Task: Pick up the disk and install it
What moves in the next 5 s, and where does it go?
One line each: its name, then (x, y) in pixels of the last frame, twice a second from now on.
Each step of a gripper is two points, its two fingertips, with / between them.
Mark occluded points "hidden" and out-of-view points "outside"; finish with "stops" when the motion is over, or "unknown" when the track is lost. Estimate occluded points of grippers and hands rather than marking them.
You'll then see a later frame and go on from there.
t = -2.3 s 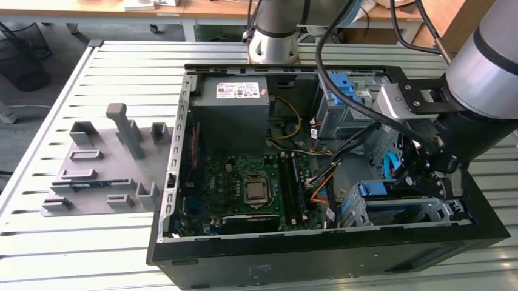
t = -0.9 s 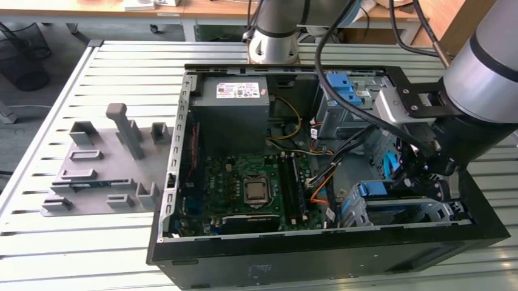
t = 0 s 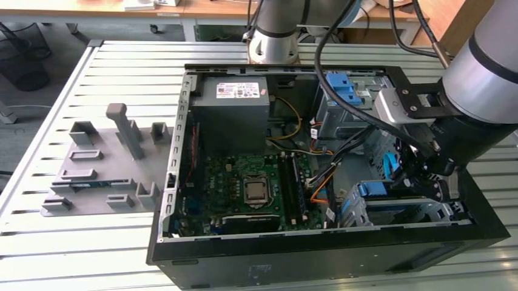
gripper: (399, 181)/(401, 185) (399, 180)/(401, 186) (398, 177)/(402, 189) (398, 177)/(402, 189) (399, 176)/(403, 188) (399, 175)/(404, 187) (400, 175)/(404, 187) (401, 173)/(405, 186) (402, 171)/(407, 184) (404, 172)/(408, 182) (409, 176)/(410, 179)

